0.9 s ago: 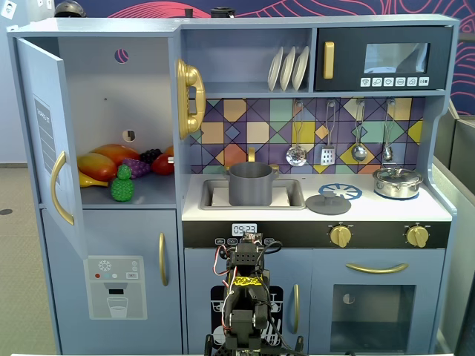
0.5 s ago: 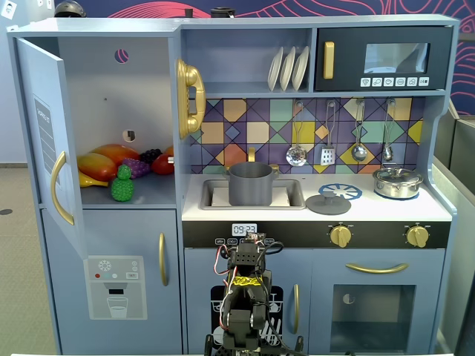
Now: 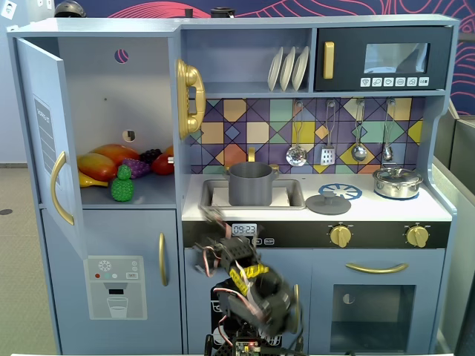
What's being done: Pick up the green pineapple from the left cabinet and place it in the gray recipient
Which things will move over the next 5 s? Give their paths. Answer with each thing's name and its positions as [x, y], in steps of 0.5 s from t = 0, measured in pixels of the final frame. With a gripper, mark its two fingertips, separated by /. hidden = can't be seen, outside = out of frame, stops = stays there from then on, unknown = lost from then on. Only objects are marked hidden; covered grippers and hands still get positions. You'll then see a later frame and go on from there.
green toy pineapple: [122, 185] [122, 185] [122, 185] [122, 184] [121, 182] [118, 179] [162, 164] [219, 147] hidden hidden hidden
black robot gripper: [200, 234]/[208, 231] [163, 218]/[180, 212] [127, 202]/[152, 192] [109, 194]/[137, 185] [106, 191]/[131, 184] [106, 187]/[128, 181] [151, 172]/[172, 167] [208, 154]/[228, 151] [222, 155]/[243, 153] [236, 156]/[258, 156] [240, 186]/[257, 186]

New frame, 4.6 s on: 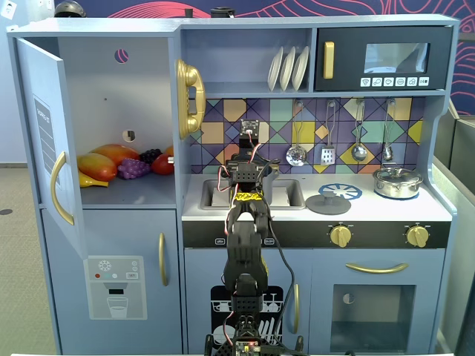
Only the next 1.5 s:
black robot gripper: [239, 156]/[260, 156] [240, 193]/[256, 193] [241, 230]/[251, 230] [242, 244]/[249, 244]

